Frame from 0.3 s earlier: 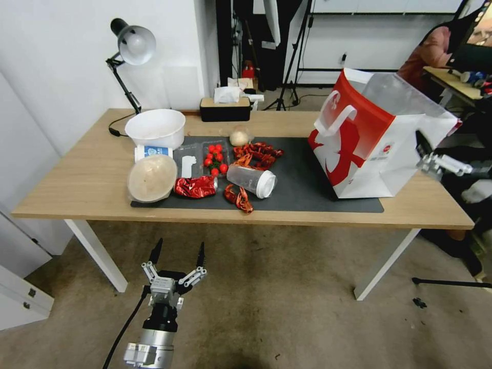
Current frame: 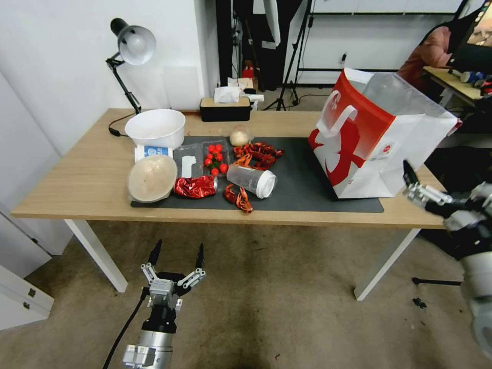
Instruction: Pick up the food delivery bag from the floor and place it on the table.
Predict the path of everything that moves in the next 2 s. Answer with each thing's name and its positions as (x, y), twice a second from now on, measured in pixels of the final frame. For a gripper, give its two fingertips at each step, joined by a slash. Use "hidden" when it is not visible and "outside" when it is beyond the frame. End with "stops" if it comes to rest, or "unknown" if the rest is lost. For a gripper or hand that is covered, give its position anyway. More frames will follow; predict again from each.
robot's right gripper: (456, 165)/(405, 165) (434, 210)/(390, 210) (422, 218)/(381, 219) (422, 220)/(380, 218) (421, 225)/(380, 222)

